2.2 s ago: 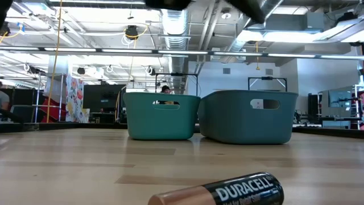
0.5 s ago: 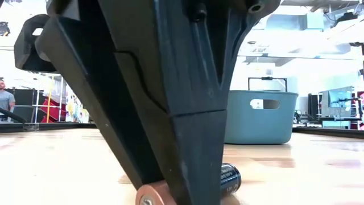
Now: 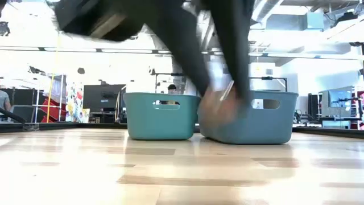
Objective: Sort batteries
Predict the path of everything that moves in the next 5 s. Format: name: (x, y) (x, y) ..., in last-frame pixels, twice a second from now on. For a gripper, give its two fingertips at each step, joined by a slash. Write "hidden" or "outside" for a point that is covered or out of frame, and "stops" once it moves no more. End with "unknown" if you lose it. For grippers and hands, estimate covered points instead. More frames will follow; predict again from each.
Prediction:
black and copper Duracell battery: (222, 106) (237, 54) (237, 81) hidden hidden hidden hidden hidden hidden hidden hidden
robot's left gripper: (209, 122)/(222, 119) (234, 54)/(238, 52) (233, 97)/(235, 96) (230, 121)/(233, 120) (228, 121)/(232, 120) (229, 121)/(234, 120) (226, 121)/(232, 120) (200, 72)/(202, 68) (189, 35)/(189, 28) (141, 53)/(137, 44) (100, 75)/(91, 67)
robot's right gripper: outside outside (333, 87)/(342, 93) (309, 90)/(321, 95) (310, 90)/(322, 96) (310, 90)/(322, 96) (312, 90)/(324, 97) (330, 92)/(334, 96) (336, 42)/(331, 54) (314, 55)/(310, 61) (287, 59)/(286, 63)

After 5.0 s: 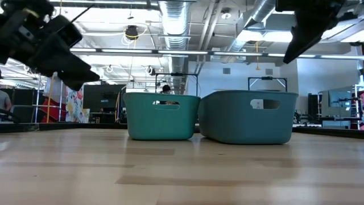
robot's left gripper: (100, 75)/(91, 67) (93, 47)/(84, 38) (86, 44)/(76, 35) (86, 51)/(75, 43) (92, 54)/(85, 49) (96, 58)/(91, 54) (94, 57)/(88, 52) stops
robot's right gripper: (287, 59)/(286, 63) (285, 55)/(284, 60) (286, 56)/(284, 61) (287, 56)/(285, 60) (289, 64)/(287, 68) (290, 64)/(287, 68) (290, 62)/(287, 66) (288, 61)/(285, 66) (296, 68)/(290, 74) (300, 64)/(292, 71) (298, 47)/(288, 56)

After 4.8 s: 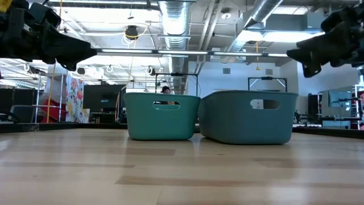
robot's right gripper: (298, 47)/(289, 56) (296, 62)/(287, 69) (296, 69)/(287, 76) stops

